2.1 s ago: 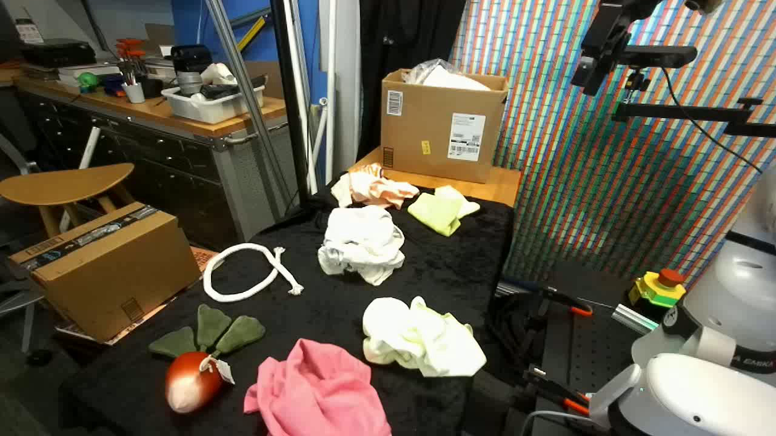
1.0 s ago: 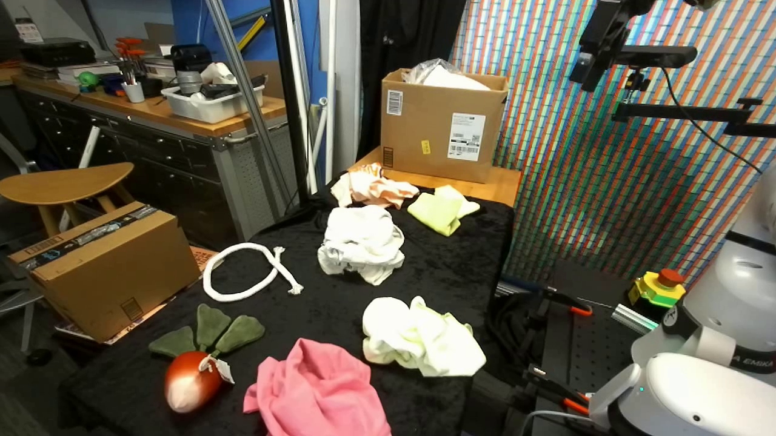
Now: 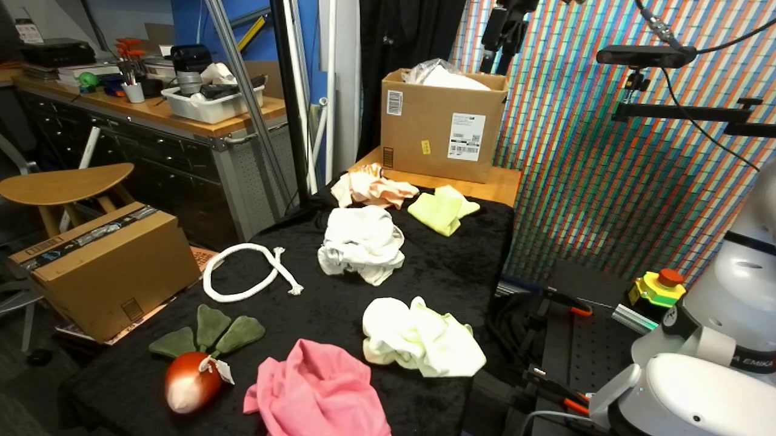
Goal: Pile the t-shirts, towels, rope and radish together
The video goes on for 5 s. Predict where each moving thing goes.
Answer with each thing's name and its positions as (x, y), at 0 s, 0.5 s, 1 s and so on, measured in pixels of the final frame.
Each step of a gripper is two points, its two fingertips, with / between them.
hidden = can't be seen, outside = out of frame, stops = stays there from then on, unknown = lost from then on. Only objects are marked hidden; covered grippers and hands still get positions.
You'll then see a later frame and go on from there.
gripper: (500, 74)/(486, 74) (452, 95)/(437, 94) (409, 118)/(389, 115) (395, 141)/(371, 139) (391, 156)/(366, 155) (394, 173)/(368, 173) (397, 186)/(371, 189) (397, 190)/(371, 193) (397, 188)/(372, 191) (397, 190)/(371, 193) (390, 193)/(378, 195)

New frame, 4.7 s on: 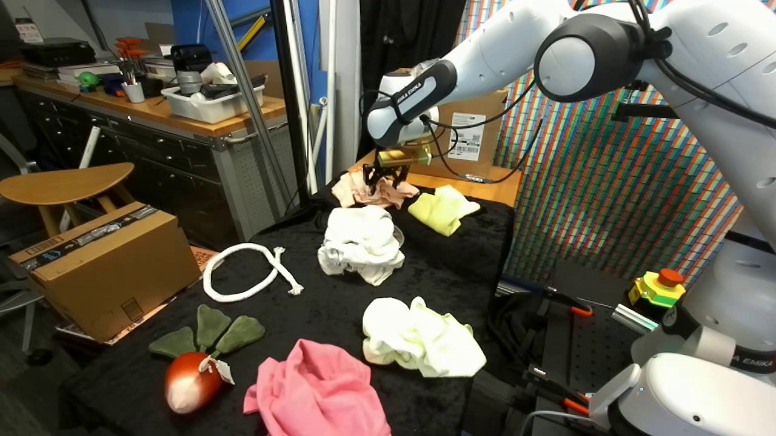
peach t-shirt: (372, 189) (372, 189) (372, 188) (386, 160) (399, 132) (395, 140) (382, 150) (354, 166) (351, 213) (355, 231) (355, 231)
gripper: (394, 191)/(374, 194) (387, 194)/(382, 195) (385, 185)/(384, 186) (394, 139)/(393, 139) (408, 103)/(407, 103) (411, 100)/(410, 100) (389, 110)/(388, 110) (358, 125)/(357, 125) (359, 138)/(352, 139) (368, 135)/(351, 137) (368, 134)/(351, 140)

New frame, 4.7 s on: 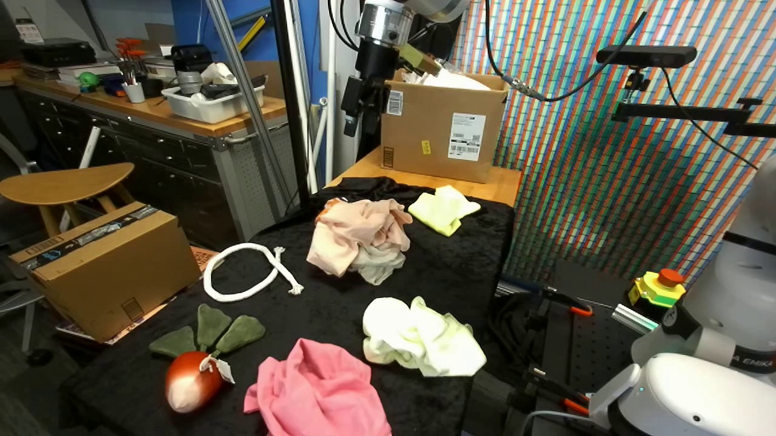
gripper: (370, 133)/(351, 136) (368, 136)/(352, 143) (390, 149)/(372, 156) (416, 169)/(394, 173) (432, 188)/(405, 190) (444, 194)/(415, 195) (454, 199)/(424, 200) (462, 202)/(432, 204) (465, 209)/(435, 211) (470, 212)/(439, 214) (464, 204)/(434, 205)

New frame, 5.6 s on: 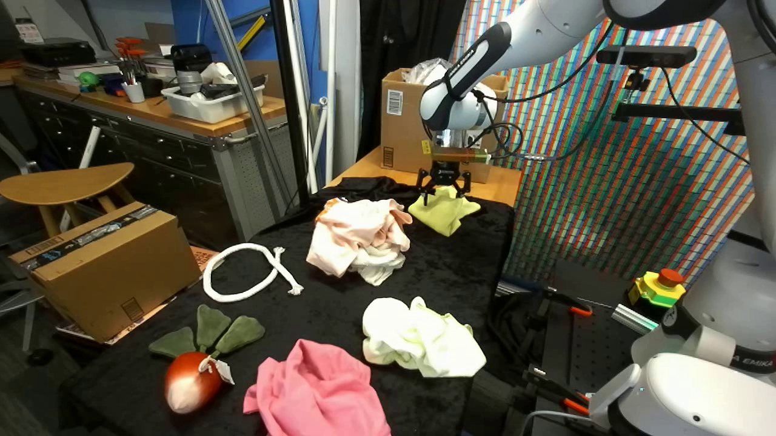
small yellow-green towel: (443, 210) (443, 210) (443, 210) (443, 210) (443, 210) (442, 211) (439, 205) (425, 182) (405, 146) (377, 130) (349, 127)
gripper: (457, 206)/(428, 205) (455, 206)/(426, 206) (452, 207)/(423, 206) (453, 208)/(423, 208) (453, 210)/(425, 210) (444, 213)/(433, 214) (437, 209)/(435, 209) (427, 177)/(425, 176) (414, 141)/(412, 141) (384, 125)/(382, 125) (357, 124)/(355, 124)

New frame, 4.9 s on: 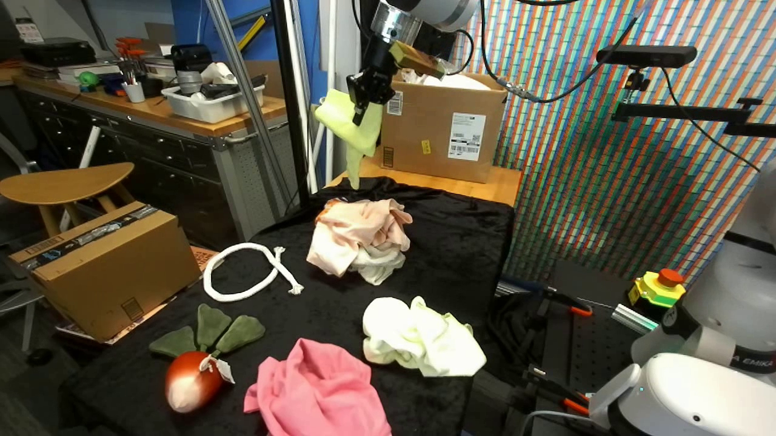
small yellow-green towel: (350, 126) (336, 137) (322, 149) (308, 169) (289, 182) (287, 188) (290, 243) stops
gripper: (360, 124)/(358, 124) (339, 129)/(337, 129) (330, 145)/(329, 146) (320, 165)/(319, 166) (299, 176)/(298, 177) (299, 182)/(297, 184) (304, 174)/(290, 186) (309, 172)/(288, 190) (314, 182)/(295, 203) (312, 204)/(296, 229) (344, 221)/(329, 247)

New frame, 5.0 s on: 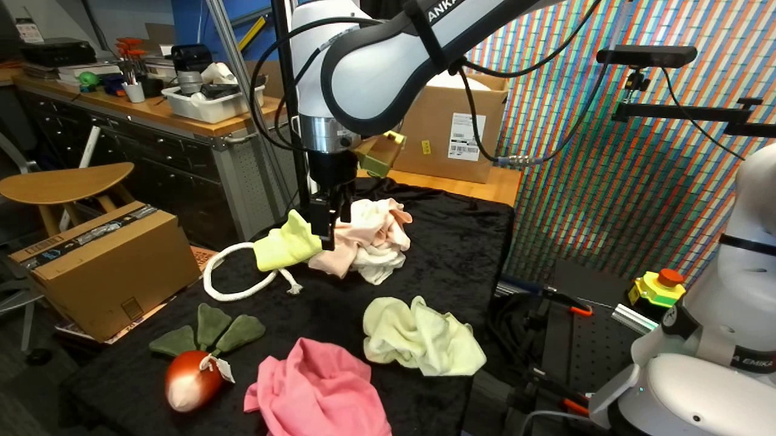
gripper: (344, 221)/(329, 247) (388, 253)/(373, 279) (421, 276)/(407, 303) (424, 287)/(407, 313) (421, 301)/(402, 329) (415, 317)/(393, 350) (410, 320)/(388, 355) (408, 305)/(388, 340) (414, 333)/(393, 376) (410, 354)/(394, 388) (399, 353)/(395, 359)

